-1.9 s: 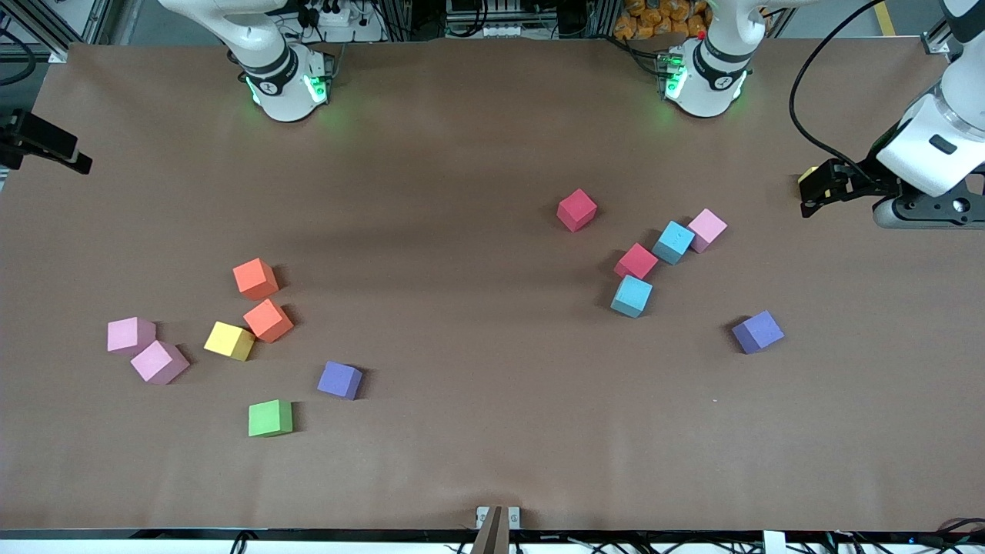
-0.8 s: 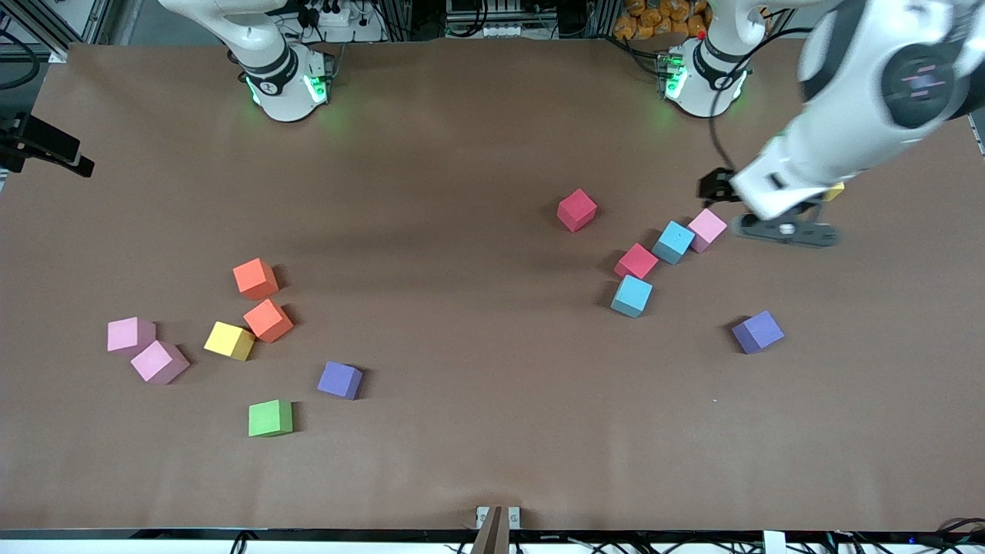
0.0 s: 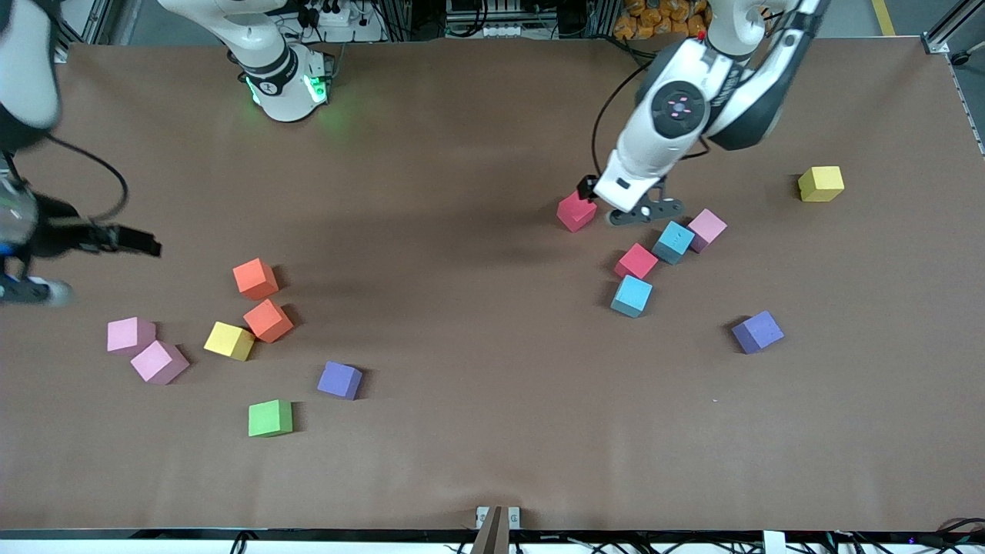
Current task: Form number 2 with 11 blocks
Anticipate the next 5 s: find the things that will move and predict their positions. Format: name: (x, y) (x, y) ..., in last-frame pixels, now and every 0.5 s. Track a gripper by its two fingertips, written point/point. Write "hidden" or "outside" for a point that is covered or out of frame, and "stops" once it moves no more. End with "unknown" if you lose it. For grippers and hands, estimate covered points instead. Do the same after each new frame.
crimson cube: (577, 209) (577, 209) (577, 209) (577, 210) (576, 212) (574, 212) (560, 206) (523, 181) (497, 165) stops
orange cube: (256, 279) (256, 279) (256, 279) (256, 279) (256, 279) (256, 279) (258, 281) (257, 284) (262, 281) (295, 272) (327, 257)
robot's left gripper: (588, 199)/(631, 191) (557, 191)/(595, 177) (551, 198)/(585, 180) (555, 210)/(587, 190) (557, 218)/(588, 198) (562, 218)/(588, 204) (549, 207)/(571, 198) (511, 180)/(534, 175) (482, 158)/(505, 158) stops
robot's right gripper: (105, 251)/(160, 253) (179, 306)/(224, 295) (223, 300)/(260, 282) (239, 290)/(274, 272) (233, 286)/(268, 267) (236, 279)/(270, 263) (244, 280)/(265, 269) (243, 284)/(263, 273) (246, 279)/(267, 267) (280, 271)/(302, 262) (314, 261)/(336, 252)

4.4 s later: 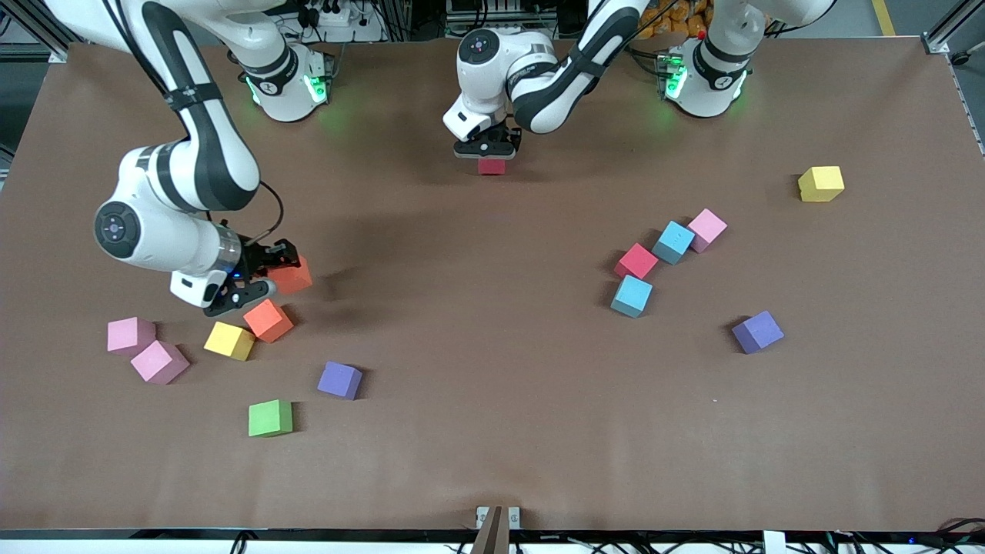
orange cube: (289, 274) (321, 259) (353, 244) hidden hidden (449, 184) (455, 165) (457, 161) stops
robot's left gripper: (480, 155)/(503, 156) (479, 157)/(503, 158) (470, 160)/(506, 161) (491, 182)/(531, 176) (568, 235)/(611, 227) (636, 266)/(682, 268) (636, 252)/(677, 265) (628, 244)/(666, 262) (623, 245)/(659, 266) (619, 250)/(653, 273) (618, 250)/(651, 274)
robot's right gripper: (275, 272)/(297, 263) (309, 262)/(332, 254) (350, 248)/(372, 237) (376, 237)/(395, 221) (411, 221)/(423, 201) (446, 184)/(452, 164) (447, 171)/(450, 152) (450, 164)/(453, 145) (453, 166)/(456, 147) stops

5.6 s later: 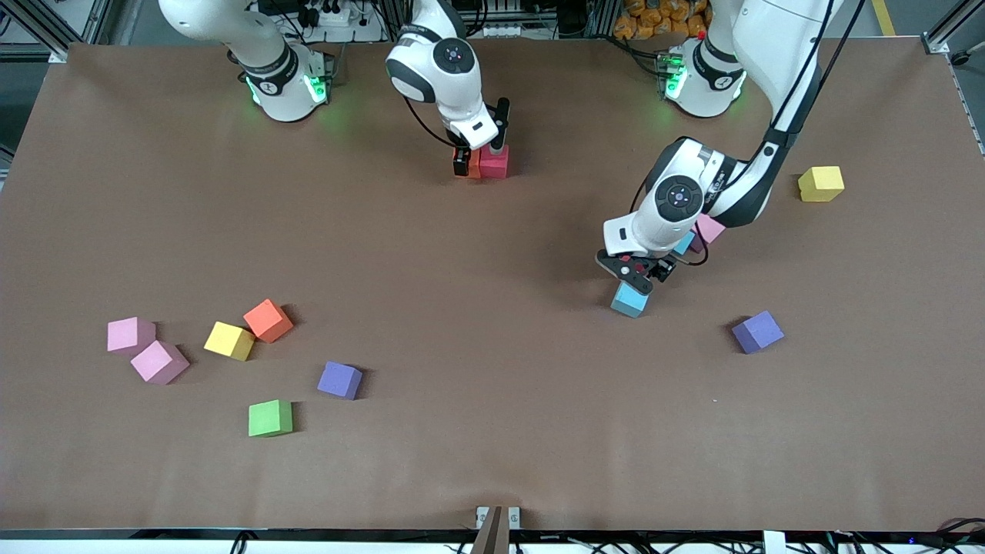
crimson cube: (636, 263) (635, 261) (622, 243) (589, 222) (555, 196) (542, 188) (539, 184) (532, 172) (529, 166) stops
robot's left gripper: (617, 253)/(648, 275) (622, 259)/(643, 273) (607, 236)/(629, 245) (574, 217)/(598, 214) (546, 199)/(563, 184) (539, 194)/(550, 175) (540, 195)/(544, 174) (532, 183)/(534, 162) (530, 179)/(531, 158) (528, 176)/(528, 155) (526, 173)/(526, 152)
robot's right gripper: (464, 173)/(469, 144) (466, 174)/(472, 142) (449, 168)/(458, 134) (385, 209)/(411, 175) (247, 276)/(294, 252) (187, 307)/(237, 292) (256, 317)/(299, 316) (297, 363)/(335, 371) (312, 375)/(348, 385) (318, 383)/(353, 394) (330, 380)/(364, 392)

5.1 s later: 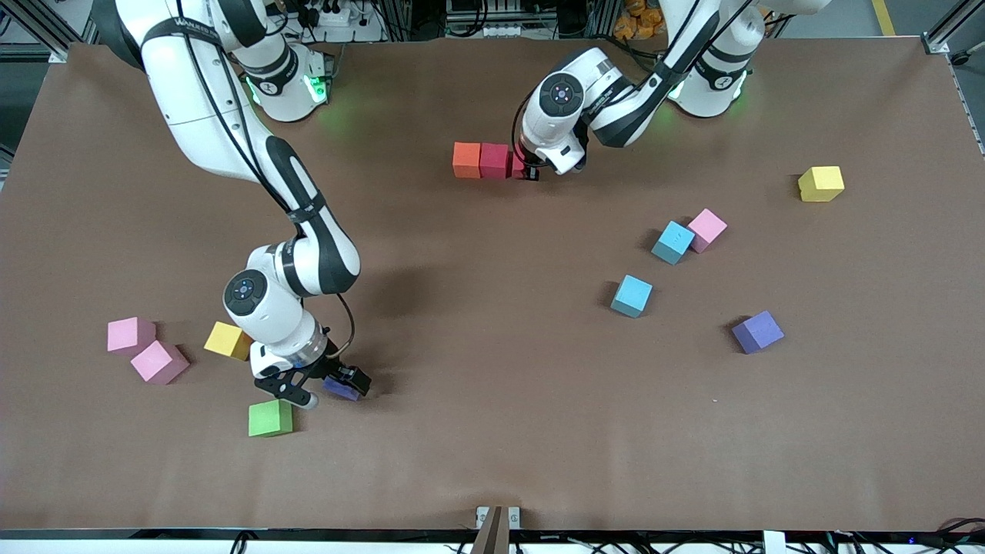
purple cube: (345, 383) (347, 382) (349, 381) (355, 374) (380, 346) (399, 313) (400, 289) (401, 271) (428, 255) (451, 251) (473, 237)
robot's left gripper: (526, 172)/(526, 151) (524, 170)/(525, 149) (523, 170)/(524, 149) (522, 171)/(523, 149) (520, 173)/(522, 150) (520, 176)/(522, 152) (520, 177)/(522, 151) (519, 182)/(522, 147) (522, 182)/(528, 147) (532, 189)/(539, 152) (550, 215)/(565, 179)
robot's right gripper: (330, 380)/(364, 393) (337, 384)/(359, 392) (340, 383)/(361, 390) (342, 376)/(364, 383) (371, 347)/(395, 353) (394, 314)/(420, 319) (388, 290)/(415, 295) (388, 272)/(416, 277) (416, 256)/(444, 260) (438, 259)/(464, 263) (458, 236)/(484, 238)

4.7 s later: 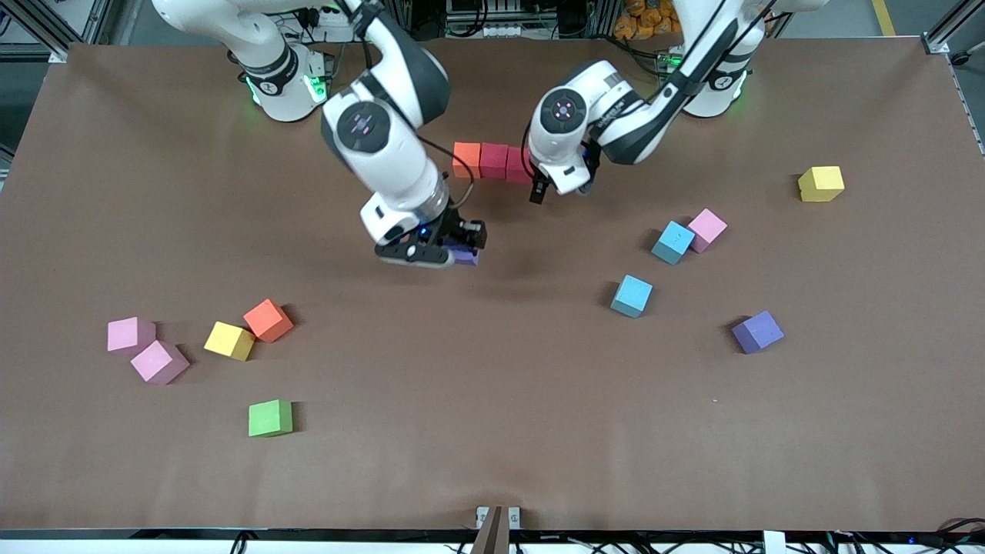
purple cube: (460, 249) (482, 228) (501, 214) (512, 202) (512, 196) stops
robot's left gripper: (537, 194)/(546, 158) (561, 226)/(582, 193) (581, 243)/(615, 223) (603, 259)/(643, 249) (610, 271)/(652, 270) (621, 274)/(662, 285) (618, 274)/(657, 288) (619, 280)/(656, 299) (617, 283)/(654, 302) stops
robot's right gripper: (449, 249)/(475, 252) (470, 227)/(495, 230) (491, 211)/(515, 213) (503, 202)/(526, 203) (505, 191)/(528, 193) (504, 187)/(526, 189) (505, 188)/(526, 190) (507, 186)/(528, 188) (509, 188)/(530, 191) (503, 189)/(539, 193) (495, 204)/(533, 207)

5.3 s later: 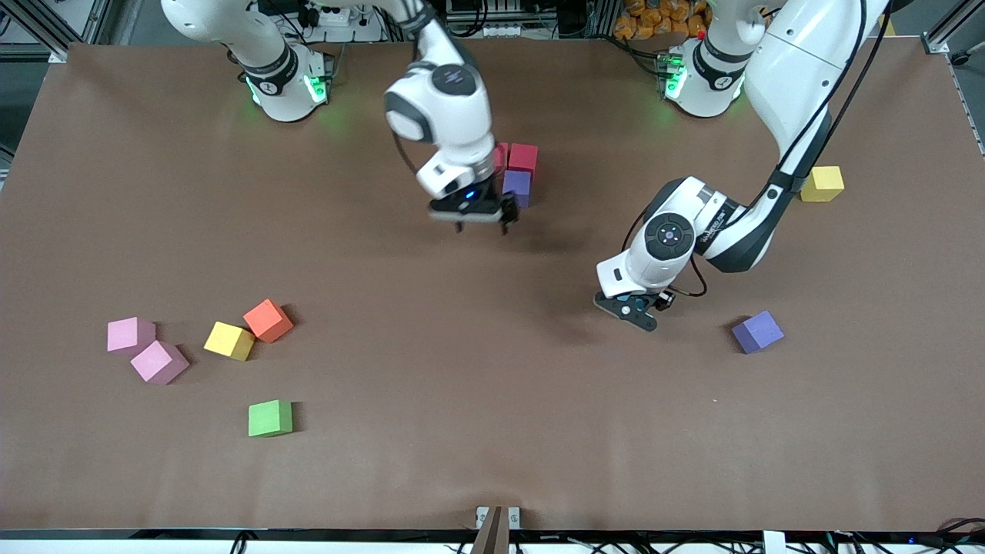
light blue cube: (631, 295) hidden hidden hidden hidden hidden hidden (516, 217) stops
orange cube: (268, 320) (268, 320) (268, 320) (268, 321) (265, 324) (261, 327) (254, 329) (247, 330) (246, 333) (252, 336) (271, 334)
yellow cube: (229, 342) (229, 342) (229, 342) (229, 342) (225, 344) (220, 344) (212, 342) (204, 341) (202, 340) (202, 340) hidden
robot's left gripper: (618, 290)/(645, 304) (613, 296)/(635, 306) (554, 274)/(577, 279) (521, 252)/(545, 253) (506, 235)/(528, 237) (497, 225)/(519, 227) (501, 221)/(523, 223) (505, 219)/(527, 221) stops
robot's right gripper: (461, 231)/(502, 233) (341, 306)/(386, 303) (257, 333)/(302, 319) (252, 337)/(289, 314) (258, 341)/(292, 315) (244, 350)/(274, 320) (232, 348)/(262, 318) (227, 341)/(258, 315) (232, 341)/(259, 319) (236, 345)/(255, 329) (264, 342)/(283, 325)

